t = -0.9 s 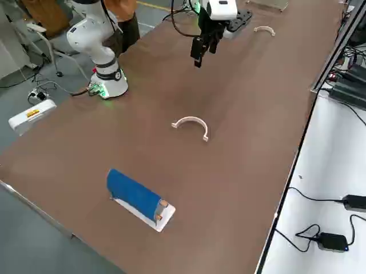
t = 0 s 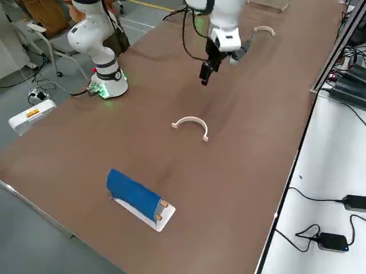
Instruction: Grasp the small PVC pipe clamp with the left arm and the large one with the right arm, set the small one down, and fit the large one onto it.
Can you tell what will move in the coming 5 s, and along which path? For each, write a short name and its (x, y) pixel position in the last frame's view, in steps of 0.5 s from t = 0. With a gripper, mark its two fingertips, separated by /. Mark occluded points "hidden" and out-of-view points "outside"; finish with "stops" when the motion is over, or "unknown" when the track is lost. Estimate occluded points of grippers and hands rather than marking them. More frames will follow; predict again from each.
large white pipe clamp: (190, 127) (190, 127) (190, 127) (190, 127) (191, 126) (193, 124) (196, 122) (207, 101) (218, 81) (227, 67) (232, 60)
small white pipe clamp: (265, 31) (265, 31) (265, 31) (265, 31) (265, 29) (266, 24) (268, 20) hidden hidden hidden hidden
left gripper: (204, 84)/(216, 71) (201, 100)/(210, 90) (197, 115)/(203, 108) (195, 124)/(199, 120) (197, 123)/(199, 120) (200, 119)/(202, 116) (202, 115)/(204, 112) (213, 96)/(215, 92) (224, 76)/(226, 72) (233, 62)/(234, 58) (237, 56)/(239, 53)

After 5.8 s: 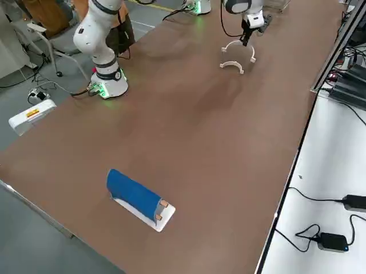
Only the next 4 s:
large white pipe clamp: (239, 50) (236, 57) (235, 60) (235, 61) (234, 63) stops
left gripper: (244, 46)/(246, 43) (241, 53)/(242, 50) (239, 56)/(240, 53) (239, 58)/(240, 55) (238, 59)/(240, 56) (240, 56)/(245, 51) (243, 52)/(251, 45) (238, 53)/(249, 43) (229, 55)/(243, 44)

